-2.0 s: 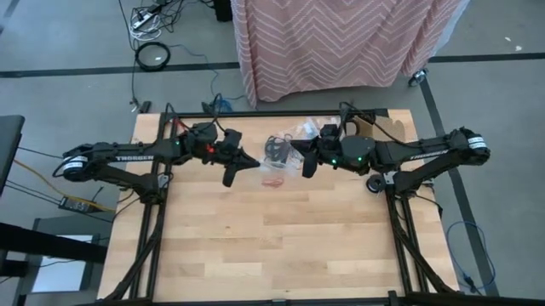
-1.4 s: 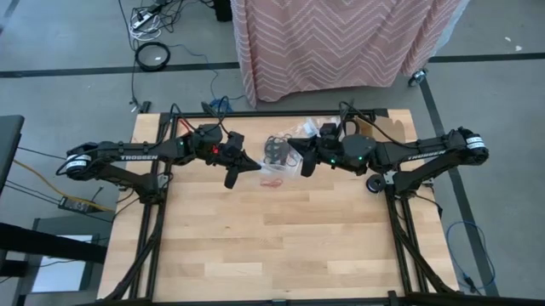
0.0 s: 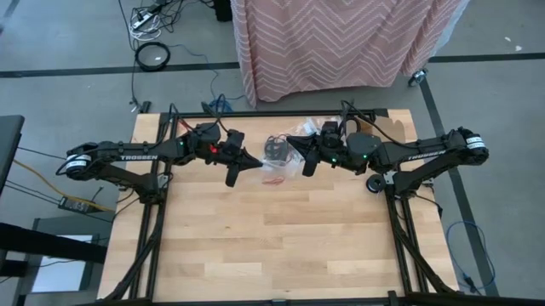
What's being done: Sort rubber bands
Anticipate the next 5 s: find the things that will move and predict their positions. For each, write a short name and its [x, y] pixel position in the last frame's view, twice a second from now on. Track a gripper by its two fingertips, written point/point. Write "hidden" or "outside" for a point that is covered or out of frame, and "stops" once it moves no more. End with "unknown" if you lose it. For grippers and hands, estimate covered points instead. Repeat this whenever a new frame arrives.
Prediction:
clear bag of red rubber bands: [274, 171] [276, 169] [279, 166] [277, 167] [273, 174] [268, 180] [273, 185] [271, 184] stops
robot's right gripper: [288, 138]/[288, 138] [287, 139]/[287, 139] [288, 146]/[288, 146] [288, 157]/[288, 157] [280, 172]/[280, 172] [268, 177]/[269, 175] [276, 176]/[277, 170] [275, 167]/[277, 161] [269, 167]/[270, 159] [260, 173]/[261, 167] [261, 172]/[261, 171]

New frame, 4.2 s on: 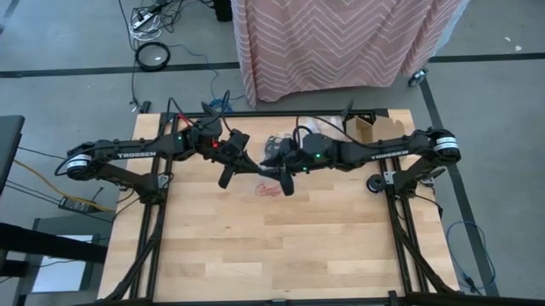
robot's right gripper: [259, 172]/[260, 165] [260, 171]/[261, 169] [263, 173]/[263, 173] [264, 175]/[264, 175] stops

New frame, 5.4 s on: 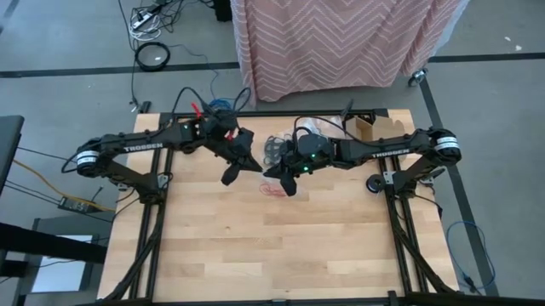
clear bag of red rubber bands: [273, 183] [276, 188] [273, 185] [272, 184] [272, 184] [271, 184] [269, 183] [264, 178] [256, 169] [252, 167] [251, 170]
robot's left gripper: [261, 170]/[261, 170] [253, 167]/[253, 167] [261, 168]/[259, 173] [262, 169]/[260, 174] [262, 172]/[262, 173] [262, 173]/[262, 173] [261, 173]/[261, 173] [261, 167]/[261, 167] [248, 154]/[248, 154] [241, 147]/[241, 147] [241, 155]/[241, 155]
robot's right gripper: [266, 177]/[266, 177] [267, 178]/[267, 178] [265, 176]/[265, 176] [264, 174]/[264, 174] [264, 174]/[264, 174] [264, 174]/[264, 174] [266, 175]/[266, 174] [267, 176]/[267, 176] [268, 178]/[268, 177] [266, 175]/[266, 174] [259, 162]/[261, 156]

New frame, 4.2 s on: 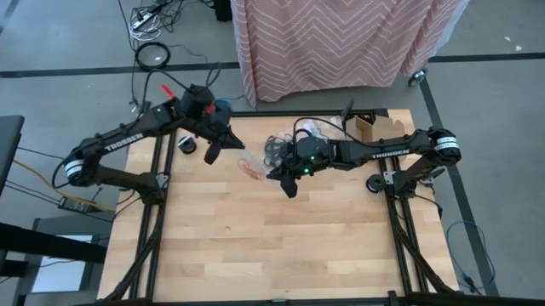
clear bag of red rubber bands: [253, 165] [252, 168] [250, 171] [257, 170] [266, 171] [269, 161] stops
robot's left gripper: [245, 147]/[245, 147] [241, 148]/[241, 148] [242, 159]/[242, 159] [244, 162]/[244, 162] [262, 160]/[262, 160] [272, 137]/[272, 137] [262, 138]/[264, 140] [258, 112]/[259, 115] [225, 103]/[225, 108] [221, 116]/[220, 121] [198, 132]/[195, 140]
robot's right gripper: [268, 178]/[268, 177] [260, 166]/[261, 163] [259, 167]/[261, 161] [269, 180]/[272, 175] [287, 141]/[290, 134] [290, 147]/[292, 140] [291, 141]/[293, 135] [293, 140]/[295, 133] [330, 127]/[330, 122] [334, 128]/[334, 124] [349, 122]/[349, 115]

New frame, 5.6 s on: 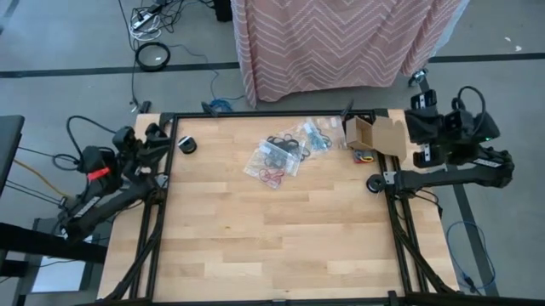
robot's left gripper: [174, 138]/[170, 145] [179, 146]/[175, 152] [184, 153]/[179, 159] [194, 162]/[189, 167] [203, 161]/[200, 165] [204, 161]/[200, 165] [204, 161]/[200, 166] [200, 183]/[193, 188] [196, 193]/[189, 197] stops
robot's right gripper: [403, 116]/[403, 112] [419, 128]/[419, 127] [390, 144]/[390, 144] [357, 169]/[357, 169] [346, 177]/[346, 177] stops

